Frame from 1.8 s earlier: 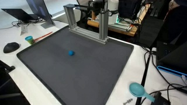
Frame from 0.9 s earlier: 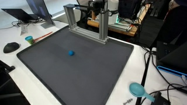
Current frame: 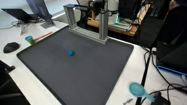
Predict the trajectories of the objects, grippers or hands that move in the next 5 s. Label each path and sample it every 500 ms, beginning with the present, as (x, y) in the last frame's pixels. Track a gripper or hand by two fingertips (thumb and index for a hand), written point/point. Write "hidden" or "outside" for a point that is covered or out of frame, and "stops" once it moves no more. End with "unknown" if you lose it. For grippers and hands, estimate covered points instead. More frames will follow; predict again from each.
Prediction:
gripper: outside outside outside (85, 1)/(95, 4) (86, 4)/(96, 7) (87, 5)/(96, 8) (88, 6)/(97, 8) (89, 6)/(95, 8) stops

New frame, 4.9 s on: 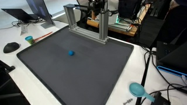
wooden roller with handle: (93, 18) (92, 17) (89, 15) (81, 16) (72, 23) (67, 28) (69, 33) (70, 39) (71, 44) (70, 46) (70, 46)
gripper: (91, 6)/(95, 8) (90, 6)/(95, 7) (86, 0)/(91, 1) outside/(85, 0) (68, 7)/(74, 9) (63, 13)/(69, 16) (65, 19)/(70, 21) (67, 31)/(72, 33) (67, 35)/(73, 37) (67, 35)/(72, 37) (66, 36)/(71, 38)

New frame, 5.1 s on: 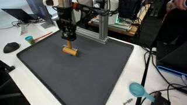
human hand: (167, 8)/(169, 11) (167, 8)/(169, 11) (167, 8)/(169, 11) (167, 8)/(169, 11) (167, 8)/(169, 11) (166, 8)/(168, 11) (166, 8)/(168, 11) (165, 8)/(168, 12) (164, 7)/(167, 11) stops

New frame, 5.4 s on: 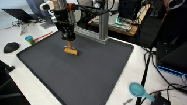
wooden roller with handle: (70, 46) (70, 45) (71, 45) (71, 45) (71, 45) (72, 44) (73, 43) (76, 39) (80, 36) (79, 32) (75, 32)
blue play dough: (71, 53) (71, 52) (72, 52) (72, 52) (72, 52) (72, 51) (73, 51) hidden hidden (80, 38) (76, 39)
gripper: (66, 37)/(71, 38) (66, 36)/(71, 37) (67, 36)/(72, 37) (67, 35)/(72, 36) (67, 35)/(72, 36) (67, 35)/(72, 36) (68, 35)/(73, 35) (73, 32)/(78, 33) (74, 29)/(79, 30) (74, 26)/(79, 27) (70, 23)/(76, 24)

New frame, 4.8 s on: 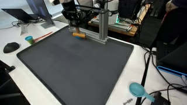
wooden roller with handle: (78, 31) (71, 34) (69, 43) (69, 49) (71, 51) (73, 52) (73, 51) (67, 49) (63, 46) (62, 42) (62, 34)
blue play dough: (79, 37) (71, 43) (69, 51) (70, 57) (71, 58) (73, 59) (73, 59) (68, 56) (64, 53) stops
gripper: (73, 23)/(78, 24) (66, 24)/(72, 25) (64, 33)/(70, 34) (65, 41)/(70, 42) (67, 42)/(73, 44) (69, 43)/(76, 45) (68, 42)/(73, 44) (61, 39)/(67, 41) (58, 37)/(63, 39) (58, 32)/(64, 35) (58, 23)/(65, 25)

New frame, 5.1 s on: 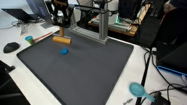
wooden roller with handle: (62, 33) (60, 33) (62, 37) (62, 40) (63, 44) (62, 44) (62, 44) (62, 45) stops
human hand: (164, 10)/(167, 12) (164, 10)/(166, 12) (164, 9)/(166, 12) (164, 9)/(167, 12) (165, 10)/(168, 12) (165, 10)/(169, 13) (165, 11)/(170, 14) (165, 11)/(171, 14) (165, 11)/(172, 14) (165, 11)/(171, 14) (165, 11)/(170, 14)
gripper: (57, 22)/(65, 24) (52, 21)/(60, 22) (54, 24)/(61, 25) (58, 34)/(64, 33) (57, 37)/(64, 36) (57, 38)/(63, 36) (56, 38)/(63, 37) (56, 39)/(63, 37) (57, 39)/(63, 37) stops

